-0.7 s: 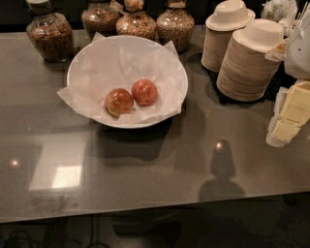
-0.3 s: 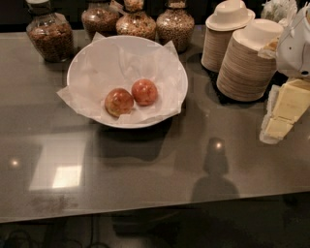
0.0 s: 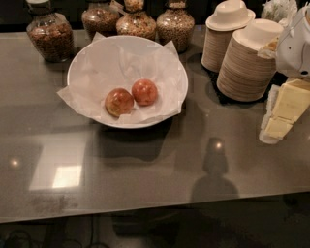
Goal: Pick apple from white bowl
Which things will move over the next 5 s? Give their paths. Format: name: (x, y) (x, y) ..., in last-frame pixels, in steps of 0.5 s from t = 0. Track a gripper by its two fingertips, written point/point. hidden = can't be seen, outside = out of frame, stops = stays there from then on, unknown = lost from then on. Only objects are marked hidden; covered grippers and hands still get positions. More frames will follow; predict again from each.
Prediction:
robot gripper with yellow fingers: (268, 140)/(259, 54) (245, 126)/(235, 39) (214, 115)/(195, 27) (186, 106)/(159, 27) (177, 106)/(151, 35) (176, 109)/(147, 34) (179, 110)/(151, 34) (165, 112)/(145, 49) (157, 109)/(140, 55) (153, 107)/(137, 57) (152, 109)/(138, 62)

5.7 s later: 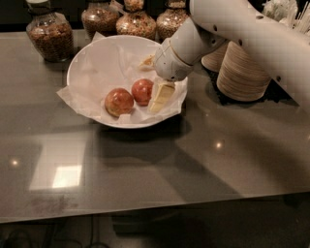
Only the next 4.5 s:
red apple: (144, 92) (144, 92) (144, 92) (144, 92) (145, 93) (146, 91) (148, 88) (149, 81) (147, 77) (144, 74)
robot gripper with yellow fingers: (152, 112)/(139, 68) (151, 114)/(137, 72) (150, 115)/(136, 76) (145, 109)/(136, 80) (143, 108)/(136, 82) (144, 106)/(138, 80) (146, 103)/(142, 74) (146, 97)/(142, 68) (145, 93)/(138, 63) (143, 92)/(135, 60)

